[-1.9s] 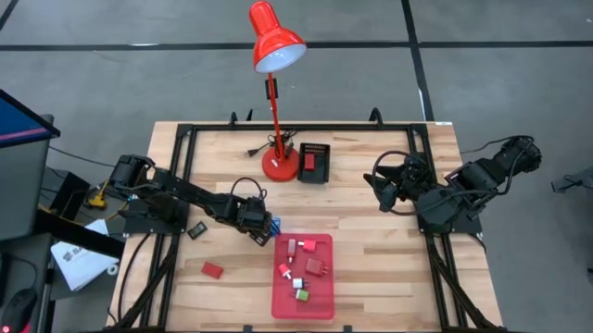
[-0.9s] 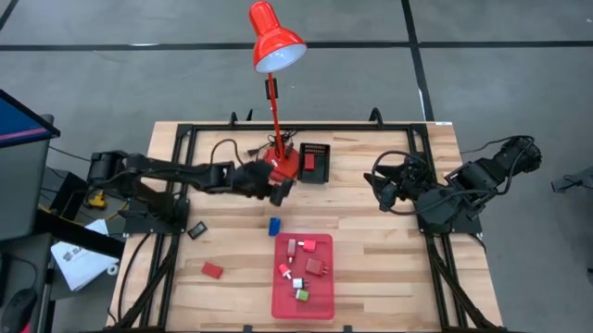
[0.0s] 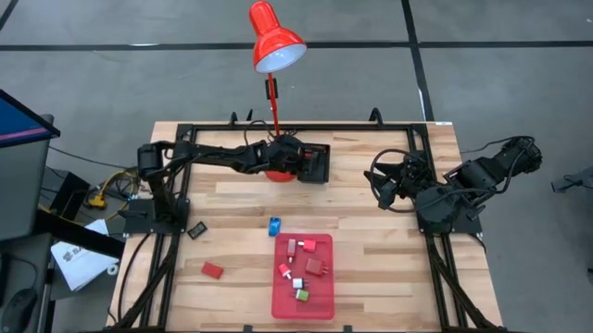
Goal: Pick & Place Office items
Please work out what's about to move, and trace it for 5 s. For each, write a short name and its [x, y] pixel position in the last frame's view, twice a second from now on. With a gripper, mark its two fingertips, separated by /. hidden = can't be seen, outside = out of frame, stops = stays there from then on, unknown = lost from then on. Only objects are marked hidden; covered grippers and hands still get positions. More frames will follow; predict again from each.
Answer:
robot's left gripper: [310, 164]/[317, 165] [306, 159]/[313, 160] [304, 165]/[311, 166] [303, 166]/[311, 167] [303, 166]/[311, 168] [306, 165]/[313, 166] [305, 164]/[315, 166] [310, 175]/[315, 183] [244, 217]/[249, 228] [199, 227]/[211, 237] [196, 229]/[206, 242]

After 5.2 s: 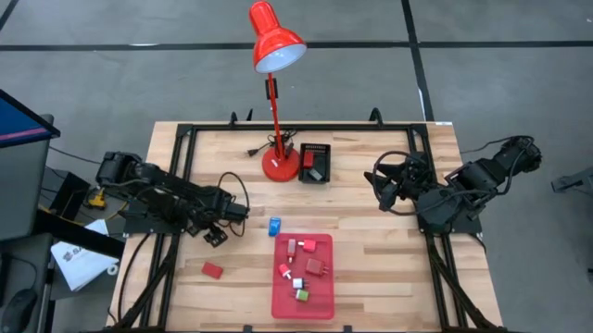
dark green-black eraser: [196, 229] [207, 227] [218, 224] [229, 222] [229, 222] [239, 214] [262, 196] [285, 177] [299, 171] [312, 169] [316, 169]
robot's left gripper: [196, 225]/[205, 237] [226, 221]/[235, 231] [235, 210]/[246, 220] [227, 214]/[240, 225] [229, 214]/[240, 221] [235, 214]/[241, 219] [255, 207]/[262, 210] [288, 174]/[294, 174] [308, 162]/[314, 160] [309, 158]/[316, 156] [307, 157]/[315, 155]

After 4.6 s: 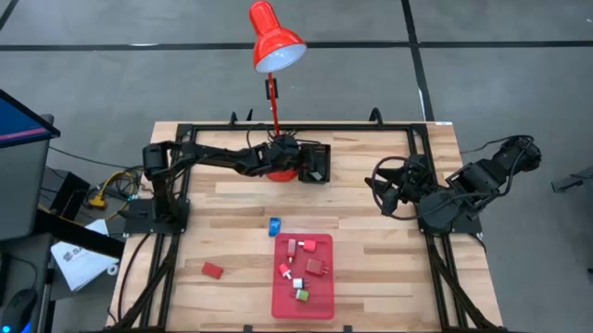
robot's left gripper: [309, 158]/[316, 156] [307, 157]/[315, 155] [312, 153]/[319, 152] [310, 151]/[321, 150] [311, 149]/[321, 149] [253, 205]/[264, 216] [229, 254]/[229, 274] [214, 259]/[208, 277] [217, 262]/[211, 279] [223, 263]/[220, 273] [237, 253]/[236, 262]

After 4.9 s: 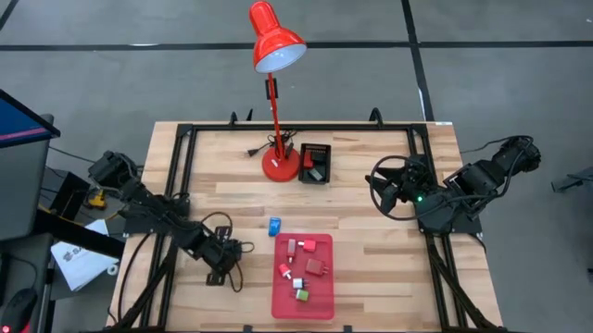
red eraser: hidden hidden [288, 169] [312, 165] [313, 169] [311, 172] stops
robot's left gripper: [232, 257]/[231, 267] [265, 220]/[266, 230] [291, 161]/[296, 168] [315, 150]/[321, 155] [314, 151]/[321, 156] [312, 152]/[321, 157] [286, 170]/[294, 182] [256, 206]/[256, 223] [258, 206]/[272, 214] [264, 224]/[280, 229] [261, 225]/[277, 229]

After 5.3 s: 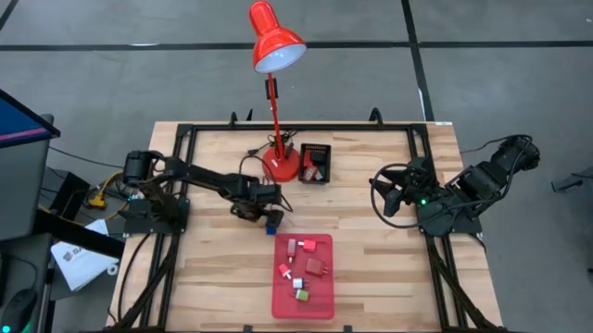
blue eraser: [271, 226] [253, 206] [253, 206] [253, 206] [256, 208] [282, 192] [307, 166] [310, 167] [315, 171] stops
robot's left gripper: [252, 220]/[268, 225] [238, 194]/[255, 200] [245, 198]/[259, 207] [249, 197]/[262, 205] [253, 201]/[260, 205] [288, 186]/[293, 189] [304, 157]/[310, 155] [305, 157]/[311, 156] [307, 153]/[313, 151] [315, 159]/[320, 163] [267, 181]/[269, 187]

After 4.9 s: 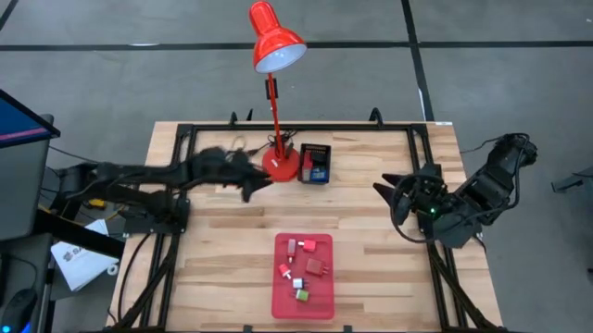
robot's left gripper: [273, 177]/[275, 183] [259, 184]/[258, 190] [241, 191]/[240, 198] [235, 190]/[235, 196] [238, 193]/[239, 198] stops
robot's right gripper: [374, 183]/[382, 175] [377, 166]/[385, 160] [378, 165]/[386, 157] [382, 171]/[390, 163] [368, 200]/[377, 193] [335, 218]/[338, 206] [360, 204]/[360, 191] [373, 202]/[372, 190] stops

